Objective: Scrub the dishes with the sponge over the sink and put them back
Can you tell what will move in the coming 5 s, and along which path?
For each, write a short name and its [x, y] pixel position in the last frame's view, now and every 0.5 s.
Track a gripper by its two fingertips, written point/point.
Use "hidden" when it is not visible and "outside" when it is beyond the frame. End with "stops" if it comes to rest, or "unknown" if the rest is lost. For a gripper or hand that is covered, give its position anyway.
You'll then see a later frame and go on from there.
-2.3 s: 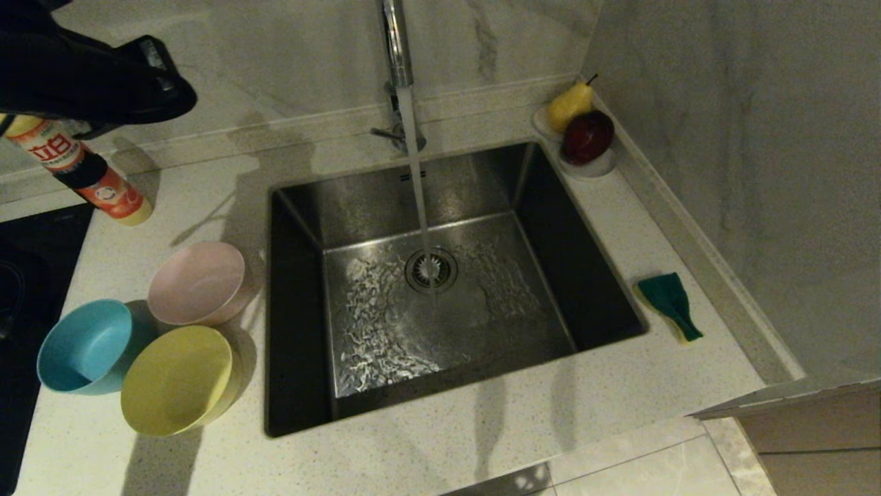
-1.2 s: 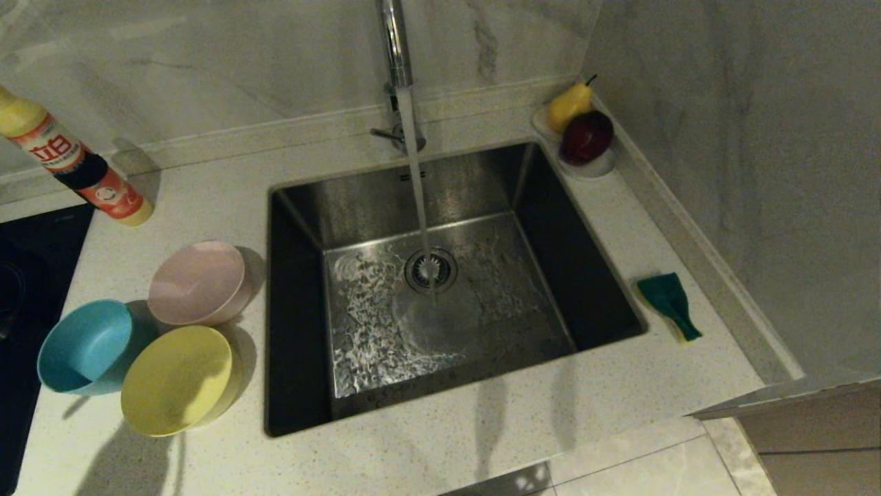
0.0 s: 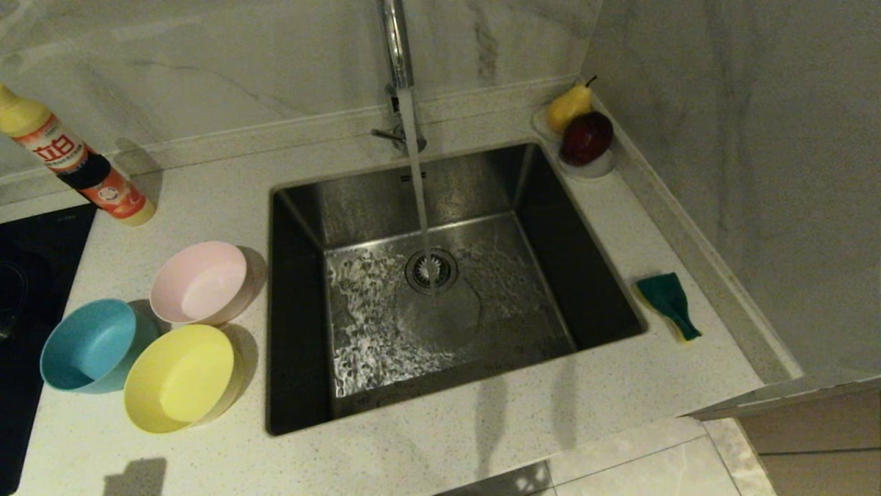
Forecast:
robot's right gripper: outside outside outside outside outside outside outside [835, 367]/[836, 366] [760, 357]/[761, 356] [691, 348]/[732, 335] [665, 351]/[722, 335]

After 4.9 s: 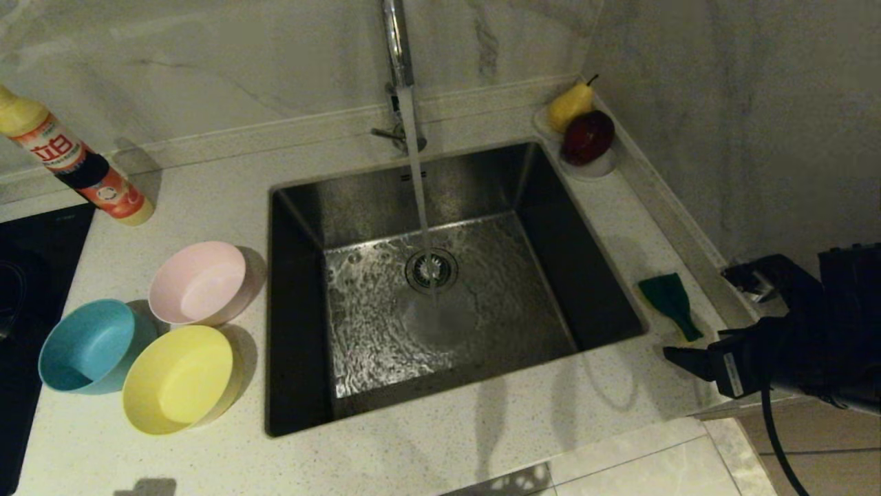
green and yellow sponge: [668, 304] [668, 304] [668, 304] [668, 304] [670, 304] [674, 303] [688, 315] [705, 341] [705, 339] [686, 327] [678, 347]
robot's right gripper: [668, 355]/[723, 338] [659, 348]/[720, 332] [651, 336]/[714, 321] [650, 333]/[709, 318] [675, 329]/[687, 326] [682, 328]/[683, 328] [686, 333]/[687, 332] [712, 371]/[713, 370] [704, 370]/[705, 368] [694, 350]/[695, 349] [681, 379]/[682, 378]

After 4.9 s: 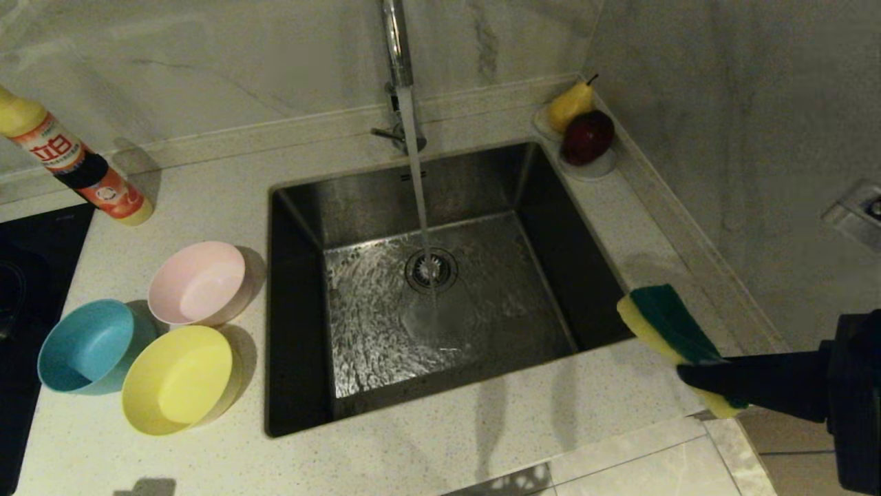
green and yellow sponge: [679, 347] [671, 345] [639, 343] [605, 347] [581, 338] [580, 338] [577, 339] [573, 340] [570, 338] [568, 336] [564, 332]
blue bowl: [91, 347] [91, 347] [91, 347] [91, 347] [91, 347] [91, 347] [91, 347] [91, 347] [88, 346] [85, 345] [72, 336]
robot's left gripper: outside outside outside outside [17, 283]/[19, 282] [11, 346]/[60, 317] [15, 379]/[81, 336] [25, 394]/[96, 347] [32, 404]/[104, 356] [54, 383]/[81, 365] [42, 358]/[44, 357]
robot's right gripper: [683, 377]/[684, 376] [675, 375]/[677, 373] [645, 373]/[647, 372] [612, 374]/[613, 373] [588, 365]/[590, 364] [588, 364]/[590, 363] [585, 365]/[587, 364] [581, 365]/[583, 364] [581, 365]/[582, 364] [576, 360]/[578, 359] [573, 357]/[575, 357]

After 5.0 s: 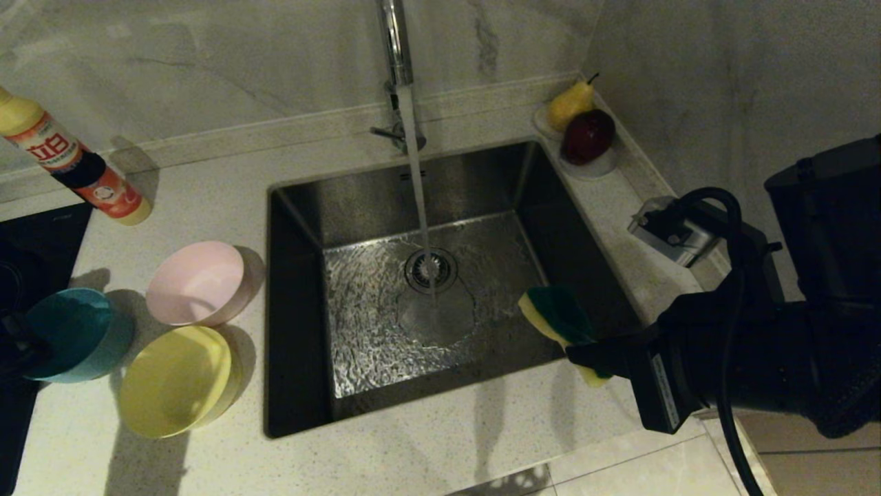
green and yellow sponge: [564, 332] [567, 332] [567, 332] [567, 325] [567, 317] [568, 313] [569, 310] [568, 308] [570, 308] [580, 313] [581, 317]
blue bowl: [72, 336] [16, 253] [76, 156] [205, 184] [334, 213] [393, 224] [405, 223] [406, 225] [408, 230] [388, 227] [350, 177]
robot's left gripper: [42, 358]/[44, 357] outside [55, 185]/[58, 183] [259, 208]/[261, 207] [342, 230]/[344, 229] [370, 229]/[372, 229] [374, 231]/[376, 231] [372, 233]/[374, 233] [378, 236]/[380, 235] [351, 231]/[354, 230] [314, 180]/[317, 180]
robot's right gripper: [573, 357]/[575, 357] [575, 357]/[577, 357] [575, 357]/[577, 356] [574, 356]/[575, 355] [575, 348]/[576, 347] [575, 339]/[576, 338] [574, 336]/[575, 336] [574, 334]/[575, 333] [576, 335]/[577, 334] [587, 341]/[589, 340] [586, 345]/[587, 344]

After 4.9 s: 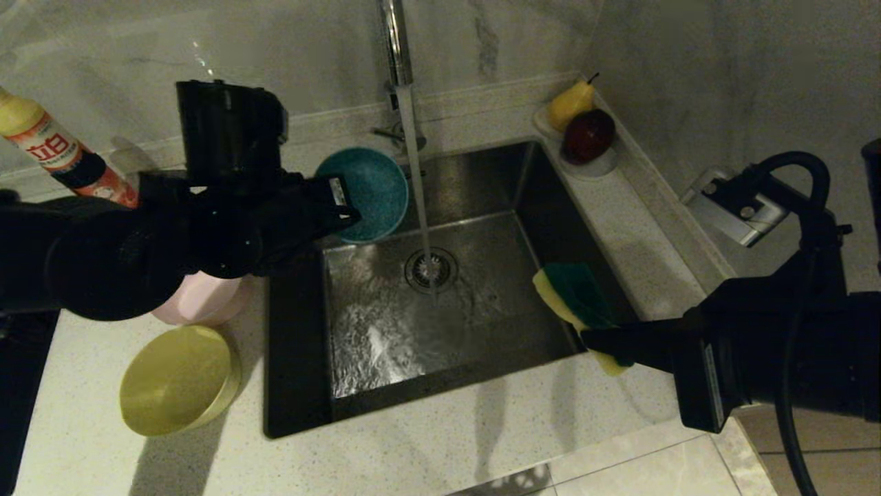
green and yellow sponge: [582, 316] [576, 319] [571, 324] [565, 329] [559, 332] [538, 293] [509, 255] [462, 267] [465, 256] [447, 229] [456, 216]
blue bowl: [361, 196] [319, 127] [288, 100] [258, 76] [290, 157] [341, 188] [392, 207] [422, 209] stops
robot's left gripper: [324, 196]/[326, 196] [280, 121]/[283, 121] [236, 59]/[240, 59] [178, 17]/[182, 16] [255, 146]/[258, 146] [298, 199]/[301, 199] [350, 189]/[353, 189] [378, 186]/[382, 187] stops
robot's right gripper: [588, 343]/[589, 342] [581, 347]/[583, 346] [578, 348]/[580, 347] [576, 352]/[578, 352] [563, 361]/[564, 360] [550, 328]/[552, 327] [506, 289]/[508, 289] [458, 297]/[460, 298] [463, 281]/[465, 282] [444, 250]/[446, 251] [452, 236]/[453, 237]

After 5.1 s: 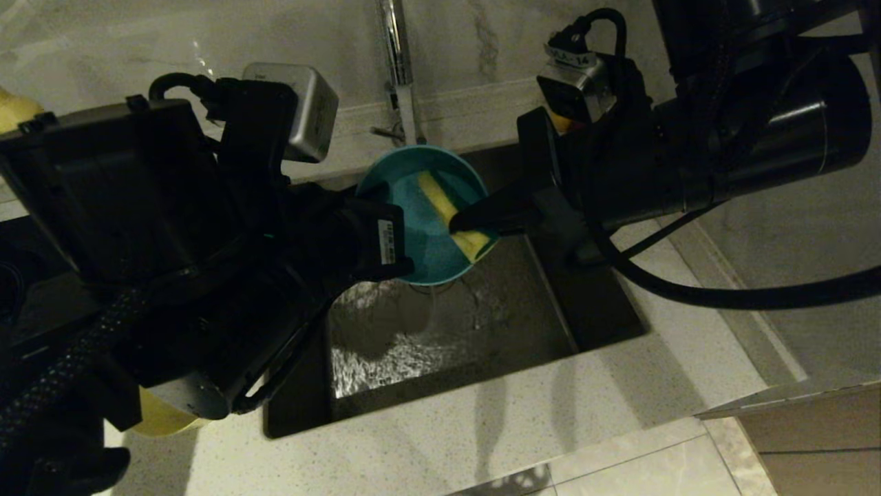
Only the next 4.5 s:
green and yellow sponge: [457, 215] [467, 205] [444, 216] [438, 224] [437, 225] [437, 205] [438, 186] [414, 220] [413, 245] [433, 237]
blue bowl: [423, 215] [421, 224] [418, 219] [416, 209] [414, 201] [411, 203] [409, 204] [404, 199] stops
robot's left gripper: [377, 188]/[381, 189] [376, 197]/[379, 198] [374, 193]/[377, 194] [369, 178]/[373, 178] [368, 177]/[372, 178] [364, 175]/[367, 176] [363, 178]/[367, 178] [359, 175]/[363, 176] stops
robot's right gripper: [454, 232]/[455, 233] [465, 210]/[466, 212] [440, 227]/[442, 228] [418, 266]/[420, 267] [441, 240]/[443, 242] [453, 225]/[455, 226] [429, 199]/[431, 201] [399, 237]/[401, 238] [399, 263]/[401, 264] [437, 263]/[438, 264]

